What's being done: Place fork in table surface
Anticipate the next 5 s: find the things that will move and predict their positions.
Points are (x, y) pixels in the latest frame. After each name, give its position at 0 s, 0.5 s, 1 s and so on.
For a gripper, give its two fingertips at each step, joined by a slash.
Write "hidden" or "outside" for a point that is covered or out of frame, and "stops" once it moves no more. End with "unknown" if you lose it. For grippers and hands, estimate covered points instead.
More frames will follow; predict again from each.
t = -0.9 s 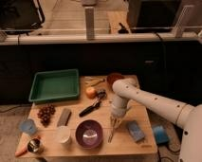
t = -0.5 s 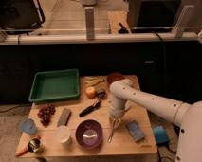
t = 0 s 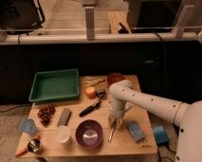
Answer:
robot's right gripper: (122, 128)/(102, 123) (123, 126)/(103, 119) (123, 124)/(104, 116) stops

